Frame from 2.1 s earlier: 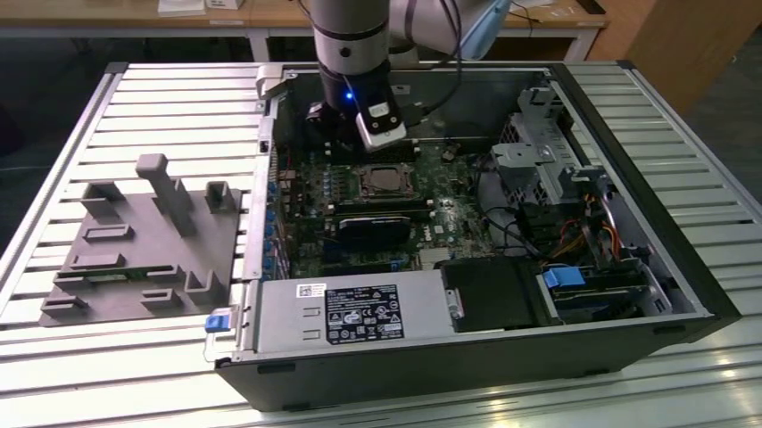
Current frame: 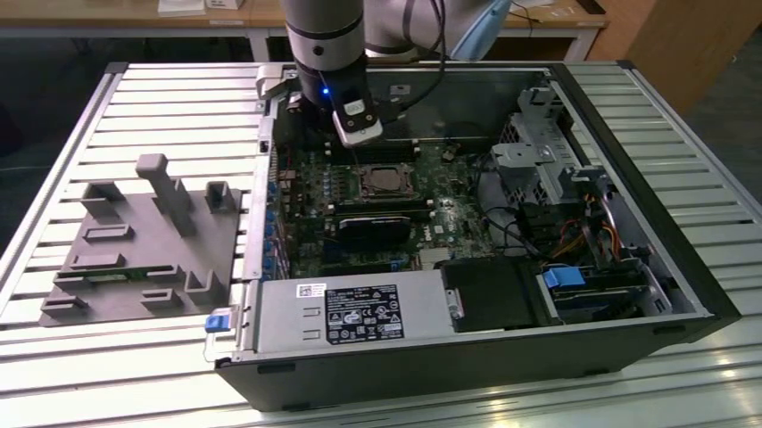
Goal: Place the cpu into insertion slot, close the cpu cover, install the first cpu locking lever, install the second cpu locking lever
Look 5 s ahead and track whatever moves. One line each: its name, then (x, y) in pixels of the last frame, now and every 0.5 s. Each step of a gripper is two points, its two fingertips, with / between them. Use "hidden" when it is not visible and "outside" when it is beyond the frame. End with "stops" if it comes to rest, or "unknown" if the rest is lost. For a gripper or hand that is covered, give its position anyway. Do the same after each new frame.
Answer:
metal cpu locking lever: (355, 153) (355, 153) (355, 153) (355, 153) (355, 153) (359, 154) (365, 156) (371, 157) stops
gripper: (346, 146)/(345, 146) (343, 140)/(343, 140) (342, 139)/(342, 139) (342, 140)/(342, 139) (342, 140)/(342, 140) (346, 140)/(346, 140) (356, 140)/(356, 140) (369, 139)/(368, 139) (375, 139)/(375, 139) (377, 140)/(377, 140) (382, 139)/(382, 139)

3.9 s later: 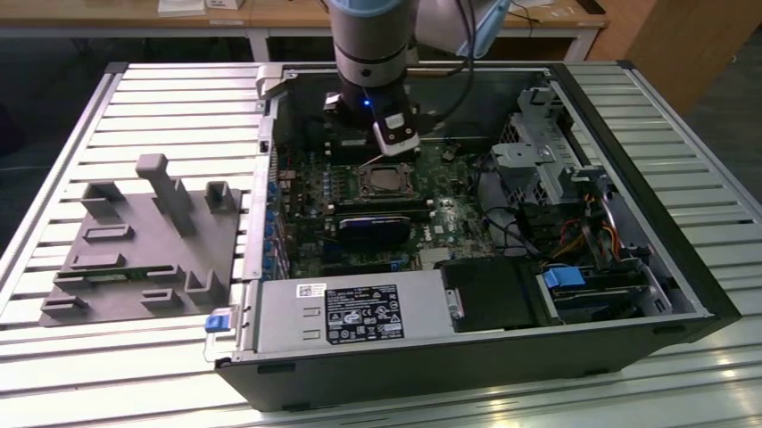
gripper: (374, 139)/(374, 139) (376, 139)/(376, 139) (381, 140)/(381, 140) (383, 140)/(382, 140) (383, 143)/(383, 143) (384, 146)/(384, 146) (385, 148)/(385, 148) (388, 147)/(388, 147) (390, 148)/(390, 148) stops

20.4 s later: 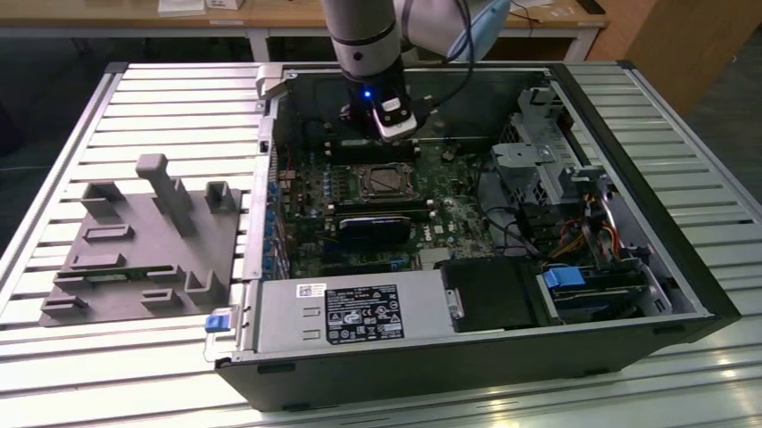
gripper: (393, 152)/(393, 152) (391, 156)/(391, 156) (391, 159)/(391, 159) (390, 166)/(390, 166) (390, 171)/(390, 171) (390, 173)/(390, 173) (390, 173)/(390, 173) (390, 172)/(390, 172) stops

